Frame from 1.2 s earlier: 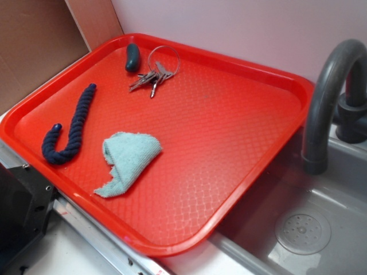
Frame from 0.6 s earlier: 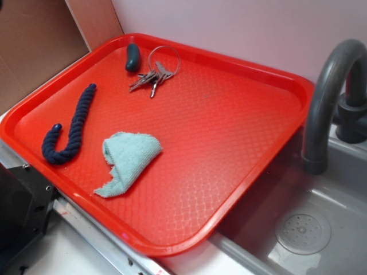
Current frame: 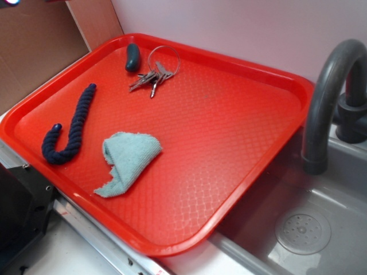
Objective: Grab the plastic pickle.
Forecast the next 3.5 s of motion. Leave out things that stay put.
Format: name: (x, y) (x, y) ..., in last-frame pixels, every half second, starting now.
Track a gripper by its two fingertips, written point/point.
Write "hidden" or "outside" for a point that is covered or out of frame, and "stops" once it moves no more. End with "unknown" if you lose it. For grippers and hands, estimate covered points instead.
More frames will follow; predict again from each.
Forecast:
green plastic pickle: (132, 58) (132, 58) (132, 58) (132, 58) (132, 58) (129, 55) (99, 36) (48, 6)
robot's right gripper: outside (56, 4)/outside (96, 28)/(133, 19) (113, 49)/(146, 39) (123, 59)/(152, 51) (130, 59)/(151, 55) (104, 26)/(129, 21) outside

